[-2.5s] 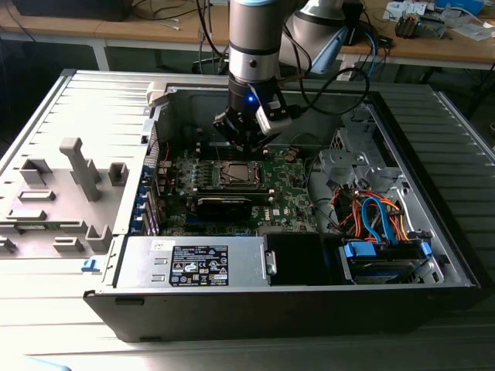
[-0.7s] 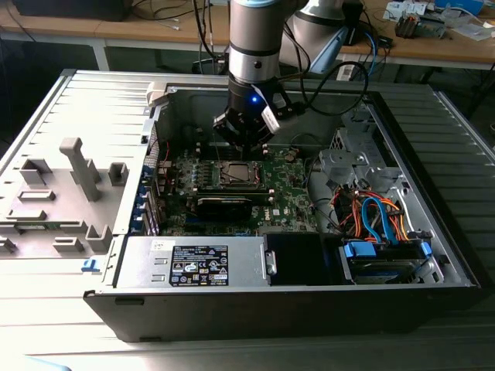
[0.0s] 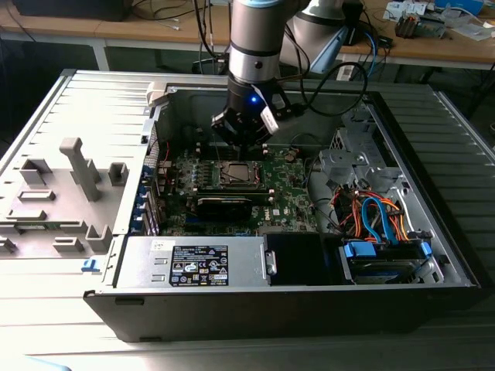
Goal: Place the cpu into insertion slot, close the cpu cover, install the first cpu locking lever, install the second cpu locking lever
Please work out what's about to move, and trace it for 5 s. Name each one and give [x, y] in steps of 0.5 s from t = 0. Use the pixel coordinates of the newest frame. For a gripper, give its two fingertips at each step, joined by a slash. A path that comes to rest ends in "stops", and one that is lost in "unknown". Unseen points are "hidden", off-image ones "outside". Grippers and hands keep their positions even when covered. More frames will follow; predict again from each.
gripper: [243, 159]/[242, 159] [242, 159]/[241, 159] [242, 158]/[241, 158] [242, 157]/[241, 157] [241, 157]/[241, 157] [240, 157]/[239, 157] [238, 157]/[237, 157] [237, 156]/[236, 156] [234, 156]/[233, 156] [229, 155]/[229, 155] [225, 154]/[224, 154]

